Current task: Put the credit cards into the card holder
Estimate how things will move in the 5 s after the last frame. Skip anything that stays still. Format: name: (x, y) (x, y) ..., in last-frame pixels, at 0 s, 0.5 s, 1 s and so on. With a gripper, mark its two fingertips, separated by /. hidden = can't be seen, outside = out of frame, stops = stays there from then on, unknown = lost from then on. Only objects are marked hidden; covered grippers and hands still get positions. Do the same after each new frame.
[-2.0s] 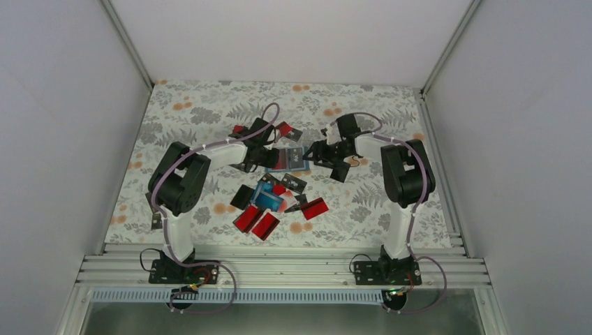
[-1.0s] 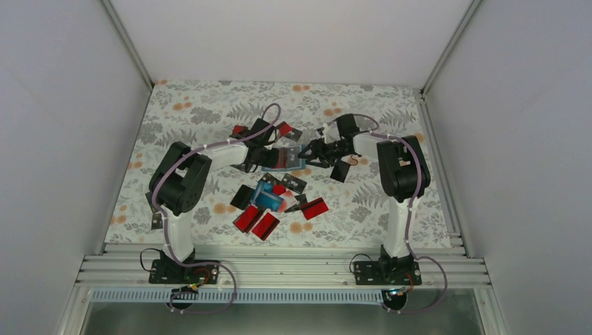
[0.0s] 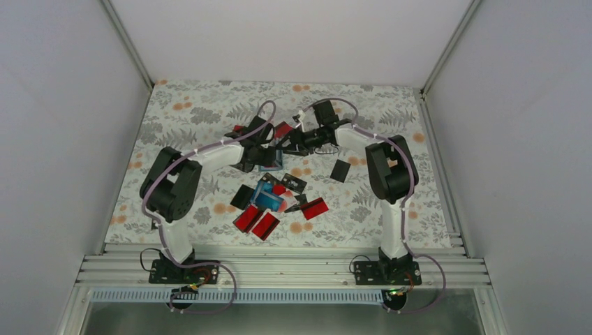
robot's left gripper: (266, 158)/(271, 159) (251, 151)/(258, 151) (245, 152)/(253, 153) (250, 156)/(256, 156) (250, 152)/(253, 152) (252, 151)/(254, 151) (245, 152)/(252, 153) (244, 150)/(250, 151) (248, 154)/(251, 155) stops
robot's right gripper: (276, 148)/(283, 152) (266, 154)/(274, 158) (265, 157)/(271, 160) (269, 159)/(271, 160) stops

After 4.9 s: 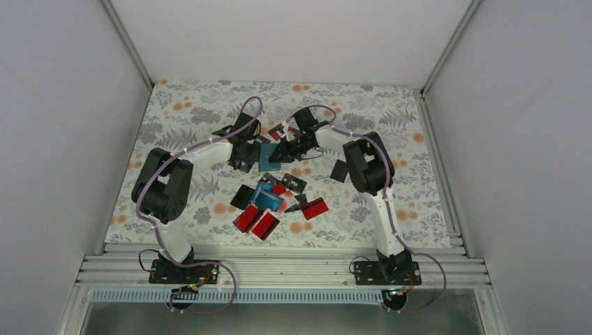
robot's left gripper: (248, 152)/(252, 153) (252, 152)/(252, 152) (259, 149)/(260, 149) (267, 152)/(267, 153) stops

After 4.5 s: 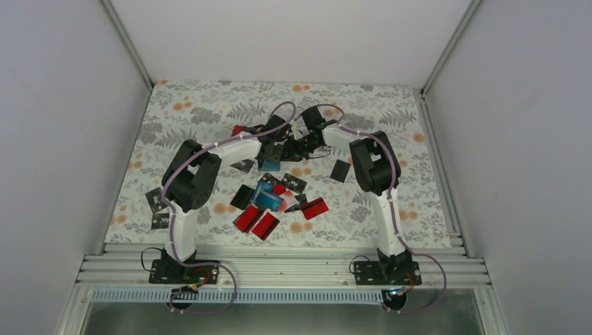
robot's left gripper: (268, 153)/(268, 153) (268, 154)/(268, 154) (268, 155)/(269, 155) (268, 156)/(269, 157) (268, 159)/(269, 159) (266, 162)/(271, 163) (260, 164)/(275, 168) (237, 159)/(257, 160) (218, 163)/(245, 163) (185, 117)/(220, 115) (178, 139)/(209, 140)
robot's right gripper: (277, 158)/(280, 160) (277, 159)/(280, 160) (277, 159)/(280, 160) (277, 158)/(280, 159) (277, 157)/(279, 158) (278, 158)/(280, 159) (278, 157)/(281, 158) (276, 153)/(284, 155) (273, 151)/(289, 149) (300, 110)/(328, 103) (336, 127)/(366, 121)

